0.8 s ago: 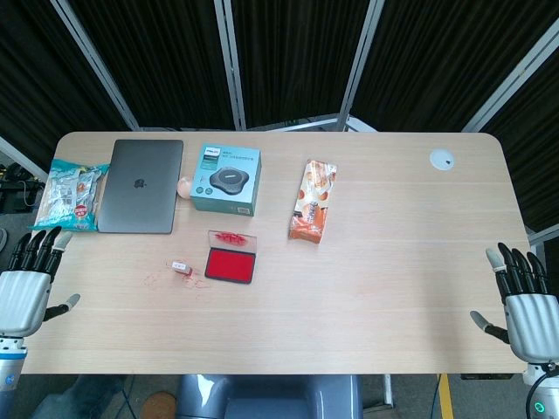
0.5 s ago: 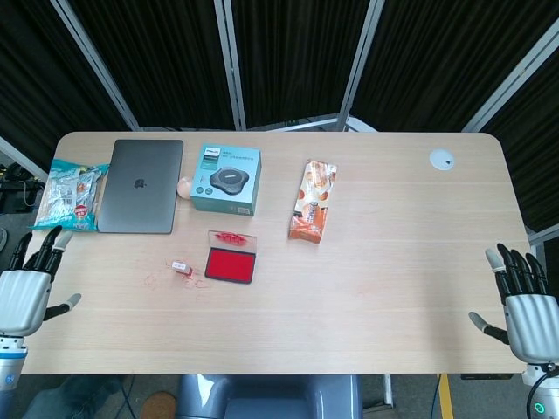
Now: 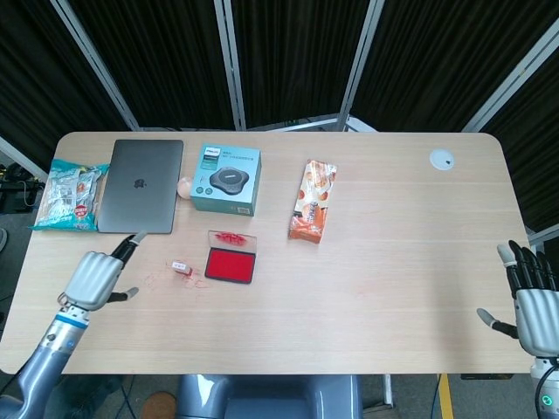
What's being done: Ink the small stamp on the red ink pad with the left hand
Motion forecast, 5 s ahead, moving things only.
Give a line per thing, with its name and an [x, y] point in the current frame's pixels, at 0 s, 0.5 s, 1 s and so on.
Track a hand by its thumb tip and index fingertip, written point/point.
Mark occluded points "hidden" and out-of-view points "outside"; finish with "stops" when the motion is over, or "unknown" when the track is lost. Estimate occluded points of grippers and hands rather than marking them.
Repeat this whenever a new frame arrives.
small stamp: [182, 268] [182, 268] [182, 268] [182, 268] [182, 268] [182, 268] [194, 266] [214, 263] [224, 263] stops
left robot hand: [136, 290]/[145, 233] [155, 284]/[167, 247] [170, 278]/[183, 257] [175, 275]/[185, 260] [178, 273]/[186, 261] [181, 272]/[186, 262] [194, 271]/[198, 260] [215, 268]/[218, 257] [226, 268]/[229, 257] stops
right robot hand: [479, 310]/[500, 246] [487, 310]/[510, 247] [492, 311]/[516, 247] [492, 310]/[517, 247] [493, 310]/[518, 247] [493, 310]/[519, 247] [495, 309]/[520, 245] [499, 307]/[527, 243] [502, 305]/[531, 243] stops

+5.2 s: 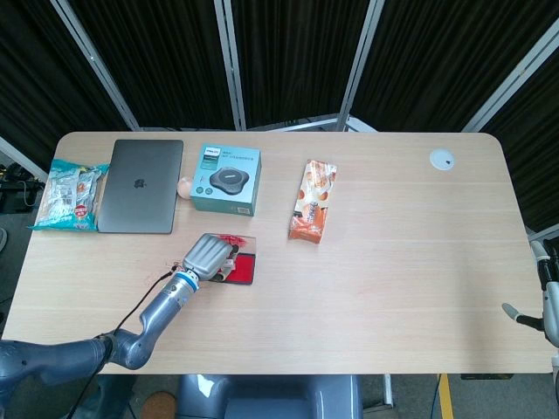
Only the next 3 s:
small stamp: [227, 264] [211, 258] [188, 264] [179, 266] stops
left robot hand: [230, 270]/[232, 259] [211, 263]/[214, 253] [187, 269]/[189, 259] [177, 271]/[180, 261] [176, 271]/[179, 261] [176, 271]/[181, 261] [173, 278]/[183, 252]

